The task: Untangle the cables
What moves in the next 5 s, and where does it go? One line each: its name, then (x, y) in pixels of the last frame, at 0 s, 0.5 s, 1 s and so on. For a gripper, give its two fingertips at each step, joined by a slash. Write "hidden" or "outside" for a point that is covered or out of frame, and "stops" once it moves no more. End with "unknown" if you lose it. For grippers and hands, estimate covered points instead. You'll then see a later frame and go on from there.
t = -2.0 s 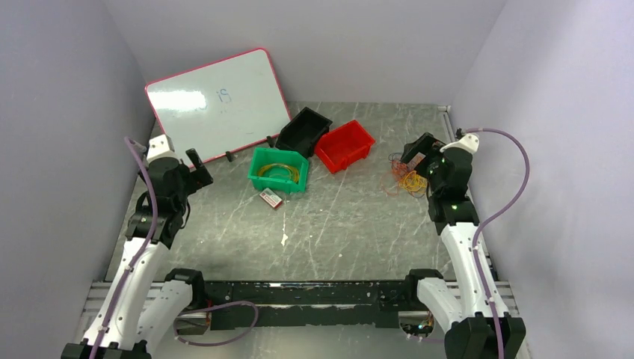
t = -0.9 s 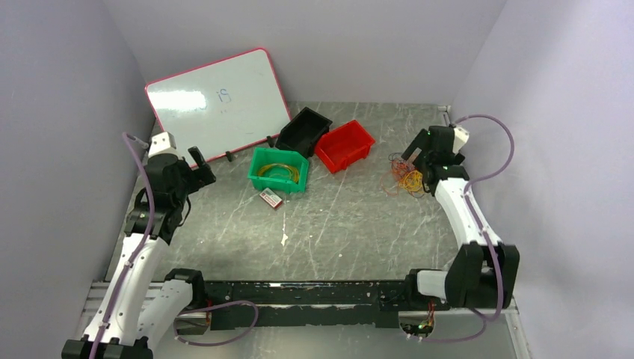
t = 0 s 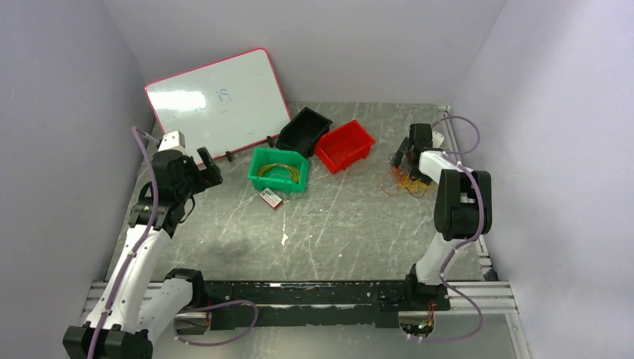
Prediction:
tangle of orange and yellow cables: (406, 179) (403, 180) (382, 183) (356, 201) (339, 228) (331, 243) stops
thin purple cable: (405, 174) (405, 173) (385, 177) (355, 195) (332, 222) (322, 236) (322, 235) (325, 229) (329, 224) stops
robot's right gripper: (399, 167)/(422, 179) (407, 174)/(414, 177) (398, 174)/(400, 175) (346, 204)/(348, 204) (324, 232)/(327, 230) (322, 215)/(343, 208) (316, 211)/(336, 212) (328, 190)/(347, 193) (329, 191)/(345, 187) (324, 191)/(337, 184) (323, 195)/(335, 187)

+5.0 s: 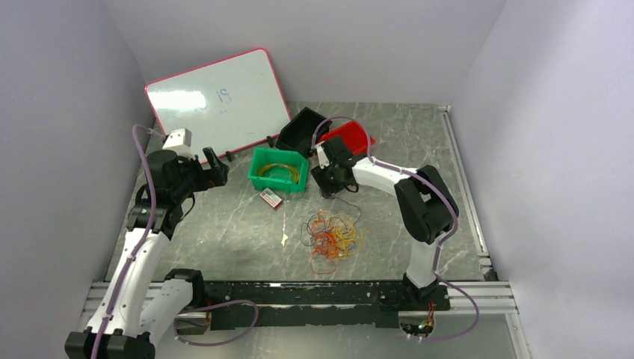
thin purple cable: (331, 222) (331, 222) (331, 222) (331, 222) (331, 222) (332, 221) (326, 216) (324, 210) (324, 197) (326, 184) (327, 179)
robot's left gripper: (199, 171)/(226, 166) (199, 171)/(227, 167) (199, 171)/(227, 167) (199, 171)/(227, 167) (200, 171)/(226, 167) (199, 170)/(227, 166) (199, 159)/(226, 154) (214, 155)/(239, 156) (267, 146)/(285, 159) (311, 168)/(326, 187) (327, 189)/(334, 199)
robot's right gripper: (323, 195)/(335, 187) (322, 197)/(333, 189) (315, 192)/(328, 182) (315, 202)/(328, 188) (321, 203)/(329, 194) (325, 192)/(325, 192) (330, 153)/(330, 153) (328, 148)/(328, 148) (323, 116)/(323, 116) (326, 107)/(326, 107) (326, 100)/(326, 100)

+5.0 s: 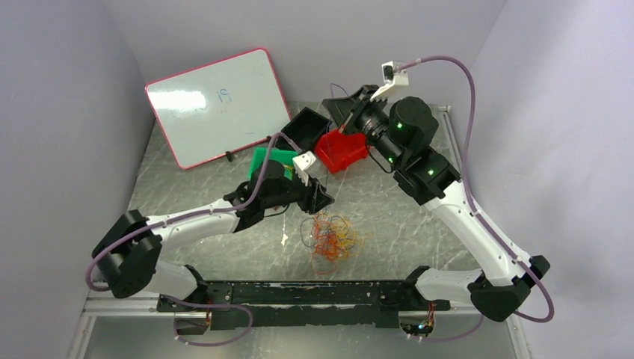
thin purple cable: (327, 178) (330, 178) (331, 186) (332, 188) (331, 190) (333, 195) (335, 199) (327, 184) (325, 164) (323, 146) (322, 127)
robot's left gripper: (327, 190)/(335, 200) (332, 204)/(337, 210) (338, 205)/(338, 205) (332, 175)/(333, 175) (325, 155)/(326, 156) (326, 158)/(326, 159) (326, 161)/(327, 162) (326, 148)/(327, 148) (327, 118)/(328, 119) (322, 94)/(323, 95) (324, 84)/(325, 84)
robot's right gripper: (326, 100)/(326, 100) (333, 99)/(333, 99) (334, 104)/(334, 104) (348, 138)/(348, 138) (343, 161)/(343, 161) (323, 174)/(325, 173) (316, 174)/(319, 170) (339, 158)/(347, 154) (359, 161)/(370, 161) (340, 194)/(354, 193) (322, 203)/(334, 200)

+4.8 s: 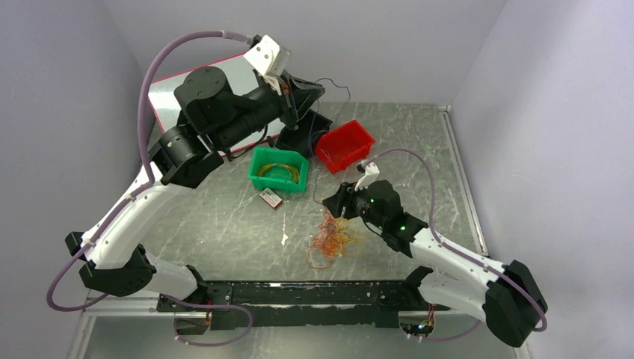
thin purple cable: (322, 136) (322, 110) (325, 106) (324, 108) (326, 113) (325, 116) (325, 119) (325, 124) (325, 130) (326, 135) (328, 140)
robot's left gripper: (325, 88)/(326, 89) (325, 72)/(325, 72) (324, 70)/(324, 71) (326, 76)/(326, 77) (327, 79)/(328, 79) (327, 82)/(328, 82) (327, 83)/(328, 83) (331, 90)/(332, 91) (327, 91)/(327, 91) (318, 116)/(319, 117) (322, 132)/(323, 133)
robot's right gripper: (324, 200)/(336, 197) (325, 212)/(336, 210) (328, 193)/(341, 186) (326, 175)/(341, 158) (316, 163)/(333, 142) (313, 155)/(333, 133) (308, 145)/(325, 127) (307, 141)/(321, 126) (314, 136)/(314, 135) (325, 132)/(326, 132) (327, 139)/(327, 139)

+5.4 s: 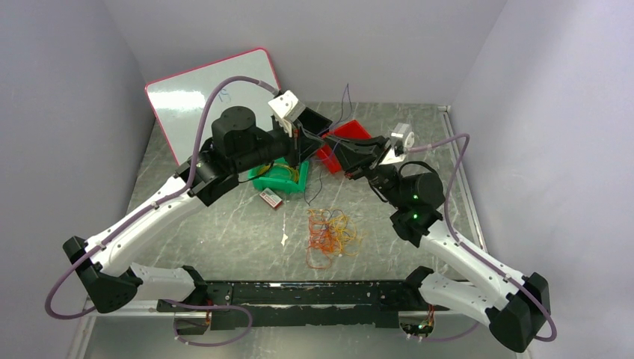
thin purple cable: (329, 144) (329, 145) (329, 145) (329, 145) (326, 145) (339, 134) (354, 125) (354, 124) (350, 125) (349, 130) (347, 135)
robot's left gripper: (324, 141)/(324, 141) (325, 142)/(326, 143) (326, 144)/(327, 145) (328, 146)/(328, 147) (327, 146)/(329, 149) (286, 119)/(304, 131) (272, 156)/(290, 166) (267, 155)/(285, 164) (257, 142)/(273, 148) (257, 146)/(270, 151) (258, 147)/(270, 152)
robot's right gripper: (327, 135)/(327, 135) (323, 134)/(324, 132) (321, 135)/(323, 132) (319, 134)/(322, 131) (320, 132)/(320, 132) (341, 121)/(341, 121) (357, 116)/(357, 116) (356, 103)/(356, 103) (351, 116)/(351, 116) (346, 128)/(346, 128) (345, 133)/(345, 133)

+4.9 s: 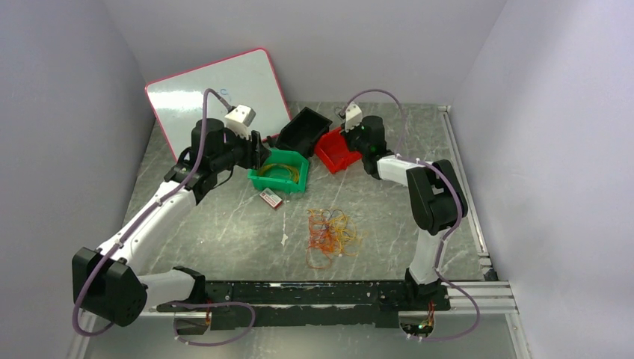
robot's right gripper: (345, 133)/(345, 133) (344, 130)/(344, 130) (345, 143)/(346, 142) (342, 143)/(349, 139) (341, 134)/(353, 128) (343, 120)/(358, 116) (337, 118)/(350, 116) (333, 113)/(344, 114) (332, 116)/(341, 118) (336, 118)/(336, 118) (341, 121)/(341, 121)

